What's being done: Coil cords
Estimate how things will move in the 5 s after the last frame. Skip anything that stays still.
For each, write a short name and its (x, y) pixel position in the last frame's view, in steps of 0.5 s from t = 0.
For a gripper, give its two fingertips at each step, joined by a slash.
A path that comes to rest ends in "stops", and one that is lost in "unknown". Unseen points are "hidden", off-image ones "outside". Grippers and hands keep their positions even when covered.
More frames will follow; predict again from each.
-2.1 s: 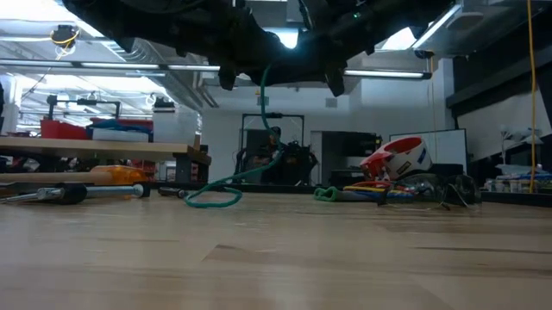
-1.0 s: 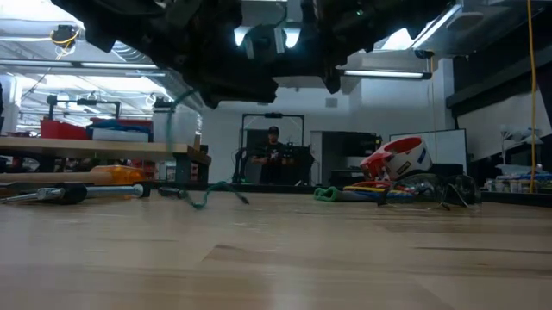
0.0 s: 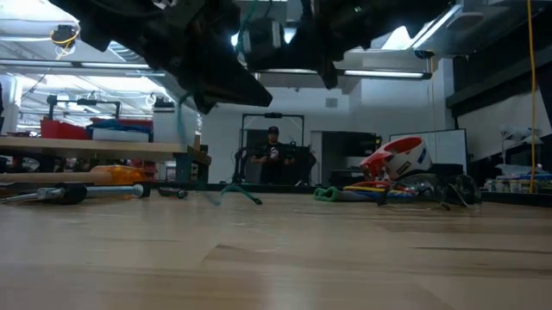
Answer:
green cord: (207, 125) (219, 124) (219, 118) (234, 108) (259, 107) (308, 124) (285, 143) (267, 168) (248, 170) (228, 172) (219, 173)
black spool with white labels: (261, 38) (254, 9) hidden hidden hidden hidden (275, 13) (280, 35) (286, 55) (291, 75) (302, 106)
robot's left gripper: (270, 101)/(270, 101) (268, 105)/(268, 105) (259, 120)/(259, 120) (258, 119)/(258, 119) (227, 148)/(228, 142) (250, 117)/(251, 110) (261, 92)/(262, 83) (253, 105)/(253, 97) (235, 140)/(236, 134) (249, 129)/(251, 125) (245, 135)/(246, 133)
robot's right gripper: (270, 67)/(270, 67) (257, 18)/(257, 18) outside outside outside outside (275, 35)/(274, 35) (281, 62)/(281, 63) (283, 75)/(283, 76) (289, 87)/(289, 87) (311, 127)/(311, 127)

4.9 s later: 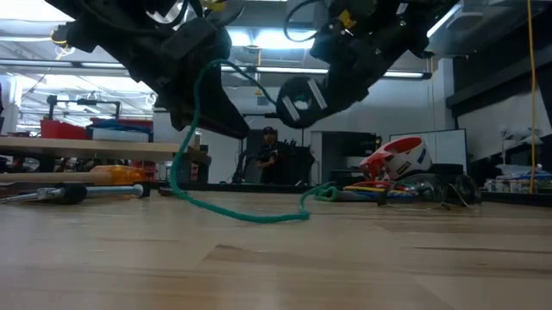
green cord: (220, 172) (216, 177) (229, 189) (233, 189) (235, 189) (243, 187) (257, 182) (260, 180) (259, 179) (253, 179) (251, 179)
black spool with white labels: (301, 102) (307, 123) (308, 125) (311, 127) (312, 127) (308, 128) (293, 127) (265, 114) (264, 87) (273, 77) (280, 78)
robot's left gripper: (245, 135)/(246, 133) (216, 160)/(222, 161) (224, 159)/(232, 158) (242, 153)/(247, 151) (242, 153)/(247, 151) (248, 147)/(249, 147) (283, 97)/(283, 97) (284, 94)/(284, 94) (286, 93)/(286, 93) (265, 125)/(265, 125) (257, 134)/(259, 133)
robot's right gripper: (308, 122)/(308, 122) (318, 134)/(318, 134) (319, 134)/(319, 134) (328, 137)/(329, 137) (322, 134)/(322, 134) (320, 135)/(321, 135) (312, 146)/(312, 146) (274, 128)/(274, 129) (258, 102)/(258, 102) (274, 90)/(274, 91) (292, 101)/(292, 101)

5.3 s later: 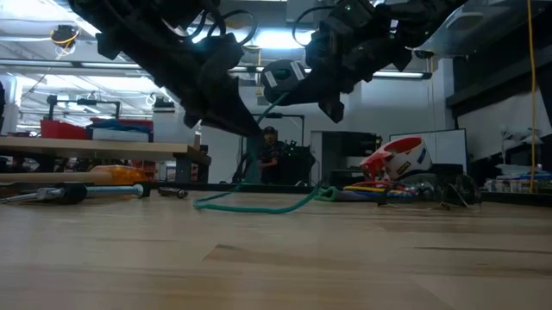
green cord: (250, 179) (247, 179) (247, 180) (249, 180) (251, 177) (249, 178) (251, 176) (247, 173) (252, 169) (260, 165) (261, 162)
black spool with white labels: (284, 79) (284, 72) (300, 103) (311, 125) (306, 115) (309, 119) (309, 123) (291, 123) (280, 105) (273, 82) (270, 66)
robot's left gripper: (256, 135)/(259, 134) (258, 134)/(258, 134) (253, 140)/(254, 140) (270, 123)/(271, 123) (286, 95)/(286, 95) (275, 115)/(275, 115) (284, 100)/(284, 100) (284, 98)/(285, 98) (288, 87)/(290, 83) (286, 92)/(288, 88) (281, 94)/(281, 94)
robot's right gripper: (291, 99)/(291, 100) (289, 92)/(289, 92) (325, 135)/(325, 136) (327, 140)/(327, 140) (315, 123)/(315, 123) (324, 132)/(324, 132) (326, 135)/(326, 135) (304, 141)/(304, 141) (279, 122)/(279, 122) (267, 103)/(267, 103) (257, 83)/(257, 83)

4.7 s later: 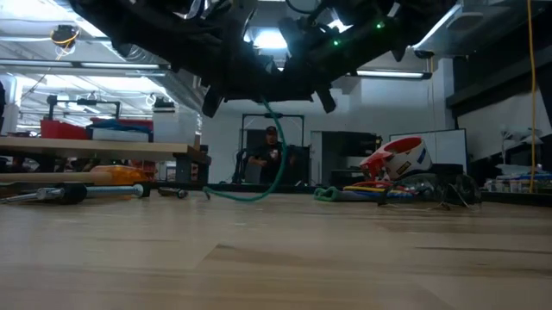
green cord: (263, 164) (259, 161) (255, 157) (251, 154) (247, 147) (242, 141) (246, 144) (260, 149) (316, 162) (336, 156) (345, 145)
black spool with white labels: (270, 73) (270, 62) (271, 50) (275, 44) (293, 59) (312, 74) (318, 75) (318, 71) (317, 71) (313, 56) (309, 37)
robot's left gripper: (283, 96)/(284, 95) (283, 86)/(283, 86) (294, 67)/(294, 67) (276, 97)/(276, 97) (270, 106)/(270, 106) (266, 115)/(266, 114) (259, 122)/(261, 120) (265, 158)/(267, 157) (261, 180)/(263, 180) (294, 141)/(299, 138) (317, 141)/(324, 139)
robot's right gripper: (265, 98)/(265, 98) (255, 78)/(255, 79) (249, 59)/(249, 59) (264, 65)/(264, 65) (311, 95)/(311, 96) (323, 103)/(323, 103) (329, 104)/(329, 105) (327, 99)/(327, 99) (326, 97)/(326, 98) (324, 91)/(324, 91) (307, 62)/(307, 63)

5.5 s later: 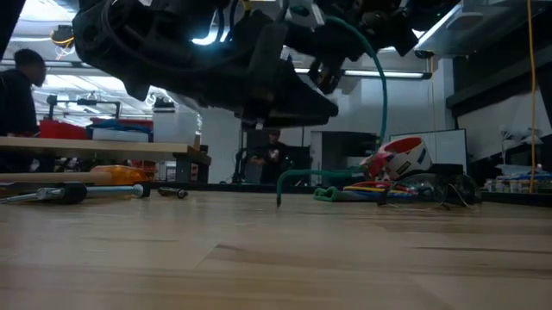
green cord: (354, 133) (341, 100) (337, 79) (336, 73) (340, 75) (345, 76) (321, 112) (328, 133) (289, 131) (282, 107) (276, 83)
black spool with white labels: (304, 19) hidden hidden hidden hidden hidden hidden (361, 19) (389, 56) (370, 81) (351, 106)
robot's left gripper: (328, 118)/(336, 112) (333, 96)/(342, 88) (338, 75)/(346, 67) (356, 53)/(366, 43) (378, 85)/(390, 78) (385, 84)/(387, 83) (367, 153)/(368, 152) (356, 173)/(356, 173) (288, 171)/(288, 171) (284, 120)/(284, 120) (290, 98)/(290, 98)
robot's right gripper: (300, 48)/(300, 48) outside outside outside outside outside outside (360, 47)/(360, 47) (395, 81)/(395, 81) (392, 97)/(392, 97) (381, 135)/(381, 135)

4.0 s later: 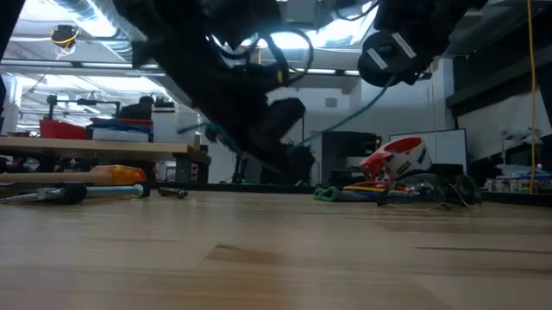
green cord: (289, 131) (282, 107) (276, 83) (269, 67) (261, 62) (253, 58) (254, 71) (262, 78) (278, 79) (295, 80) (302, 78)
black spool with white labels: (389, 56) (370, 81) (351, 106) (334, 110) (319, 83) (304, 56) (316, 41) (338, 49) (355, 65) (362, 77) (348, 87)
robot's left gripper: (288, 171)/(288, 171) (284, 120)/(284, 120) (290, 98)/(290, 98) (311, 73)/(311, 73) (314, 66)/(314, 66) (298, 80)/(298, 80) (294, 83)/(295, 83) (294, 83)/(296, 82) (288, 91)/(290, 90) (288, 88)/(290, 88) (293, 90)/(293, 90)
robot's right gripper: (395, 81)/(395, 81) (392, 97)/(392, 97) (381, 135)/(381, 135) (334, 129)/(334, 129) (287, 83)/(287, 83) (288, 66)/(288, 66) (324, 64)/(324, 65) (352, 80)/(352, 81) (369, 92)/(369, 93) (381, 99)/(381, 99) (364, 122)/(364, 122)

